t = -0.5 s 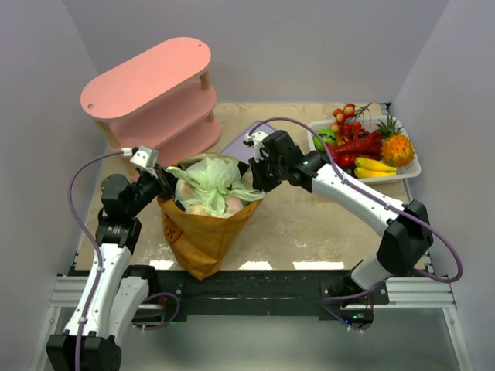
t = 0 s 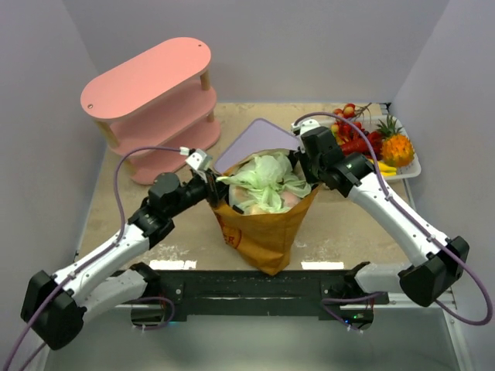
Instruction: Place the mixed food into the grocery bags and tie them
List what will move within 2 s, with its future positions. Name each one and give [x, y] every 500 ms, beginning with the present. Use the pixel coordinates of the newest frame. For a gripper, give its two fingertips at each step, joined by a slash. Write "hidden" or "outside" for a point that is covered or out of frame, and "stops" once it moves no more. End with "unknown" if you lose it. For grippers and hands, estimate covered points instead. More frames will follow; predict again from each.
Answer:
brown grocery tote bag: [265, 209] [294, 186] [299, 184] stops
green plastic bag of food: [265, 186] [296, 163] [303, 158] [307, 154] [310, 151]
robot's left gripper: [235, 180]/[235, 180] [265, 157]/[266, 158] [257, 140]/[277, 154] [217, 127]/[243, 136] [171, 144]/[202, 146]
robot's right gripper: [311, 169]/[312, 169] [340, 143]/[341, 143] [340, 135]/[368, 131] [334, 121]/[367, 121] [334, 140]/[365, 142]

